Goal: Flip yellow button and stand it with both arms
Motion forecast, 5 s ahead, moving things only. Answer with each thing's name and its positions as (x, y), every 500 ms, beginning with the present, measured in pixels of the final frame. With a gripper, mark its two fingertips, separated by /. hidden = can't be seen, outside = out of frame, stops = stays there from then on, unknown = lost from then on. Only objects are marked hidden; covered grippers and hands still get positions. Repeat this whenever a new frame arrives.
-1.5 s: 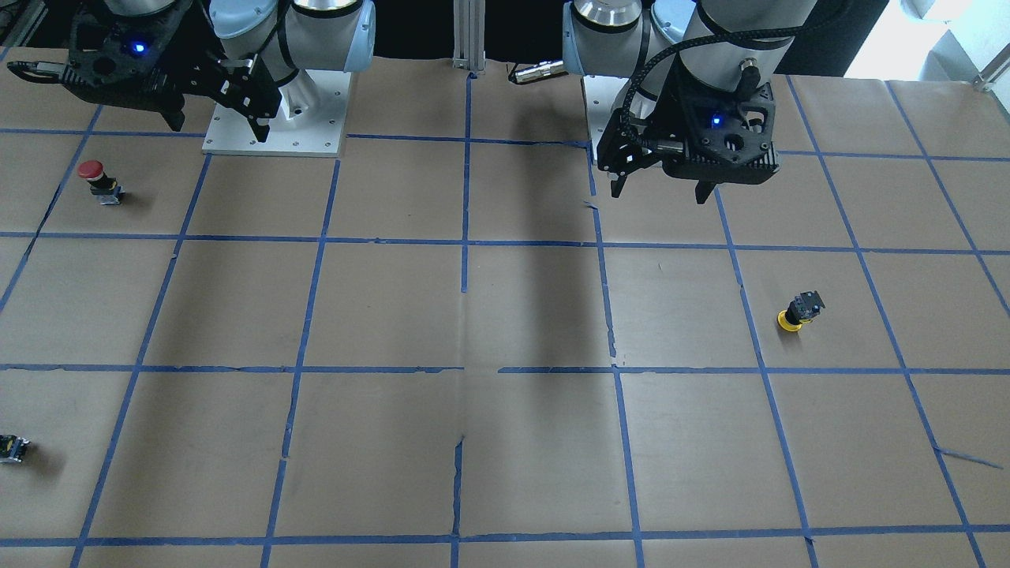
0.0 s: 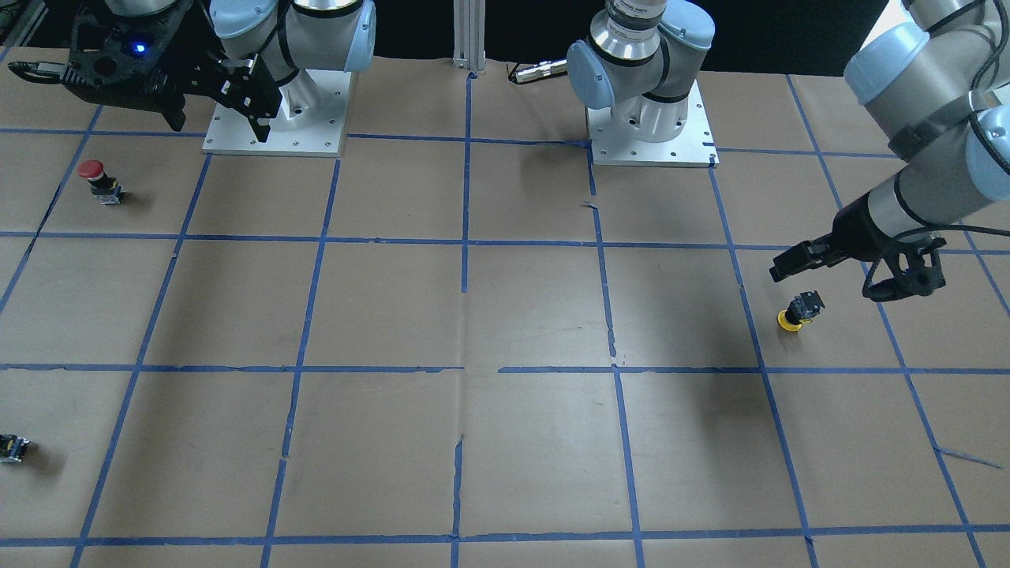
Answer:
yellow push button: (800, 312) (797, 311) (794, 310) (767, 308) (693, 303) (591, 274) (485, 242) (379, 209) (358, 192) (344, 176) (344, 175)
robot's left gripper: (822, 262)/(773, 275) (845, 303)/(802, 318) (822, 306)/(788, 316) (802, 301)/(786, 304) (717, 301)/(708, 301) (574, 297)/(570, 293) (438, 252)/(438, 241) (389, 218)/(391, 202) (363, 195)/(367, 178) stops
robot's right gripper: (262, 138)/(184, 128) (261, 138)/(183, 127) (260, 137)/(182, 127) (256, 140)/(178, 128) (255, 143)/(178, 130) (266, 161)/(199, 153) (294, 174)/(250, 171) (301, 172)/(277, 168) (300, 183)/(290, 173) (304, 193)/(297, 175) (309, 184)/(307, 167)

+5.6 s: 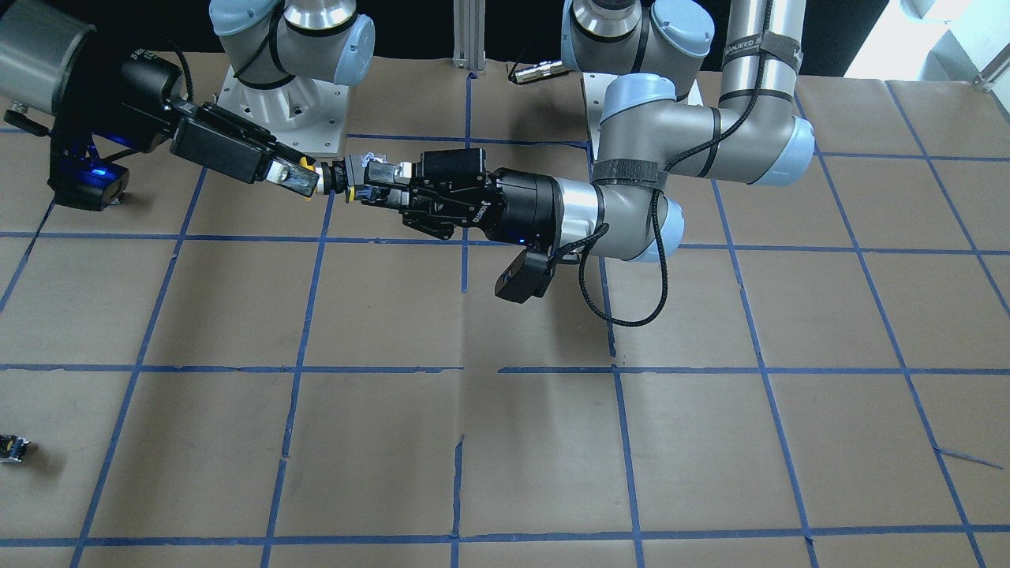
yellow push button: (346, 177) (346, 177) (346, 178) (308, 195) (234, 221) (149, 250) (99, 266) (65, 276) (53, 288) (55, 301) (55, 306)
robot's left gripper: (359, 191)/(363, 174) (360, 191)/(364, 173) (366, 197)/(374, 164) (410, 198)/(406, 160) (515, 223)/(475, 200) (649, 221)/(587, 219) (707, 196)/(638, 202) (707, 192)/(639, 197) (708, 186)/(639, 191) (708, 180)/(639, 185) (709, 174)/(640, 180)
robot's right gripper: (316, 185)/(314, 169) (322, 184)/(321, 174) (320, 184)/(319, 174) (292, 196)/(287, 186) (209, 213)/(191, 209) (143, 235)/(112, 238) (96, 269)/(64, 277) (66, 267)/(36, 278) (60, 278)/(33, 290) (59, 294)/(33, 306) (61, 293)/(34, 305)

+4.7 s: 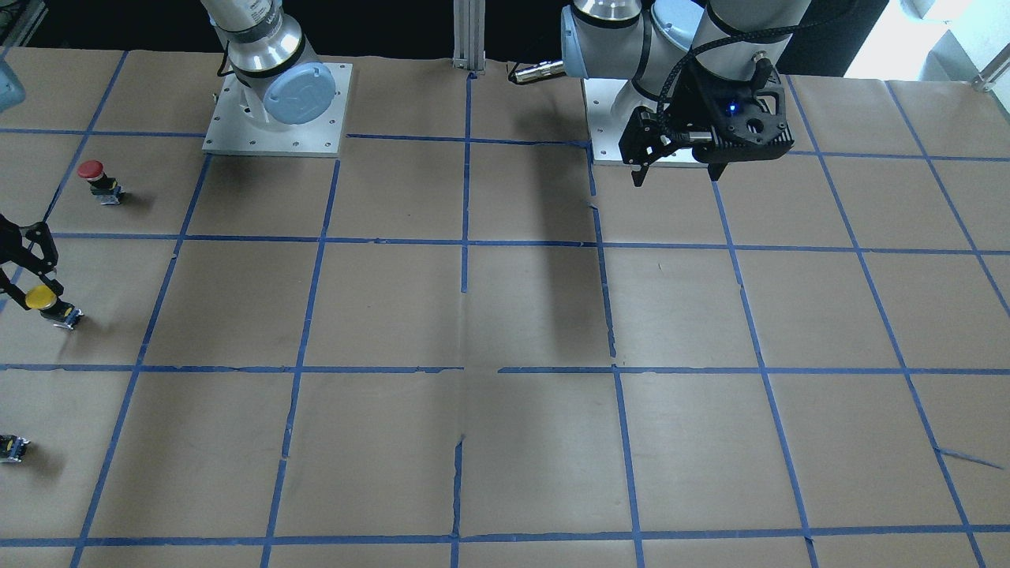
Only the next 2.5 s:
robot's right gripper: (60, 294)/(34, 306) (63, 290)/(29, 306) (57, 255)/outside (53, 214)/outside (146, 144)/(73, 142) (260, 124)/(188, 118)

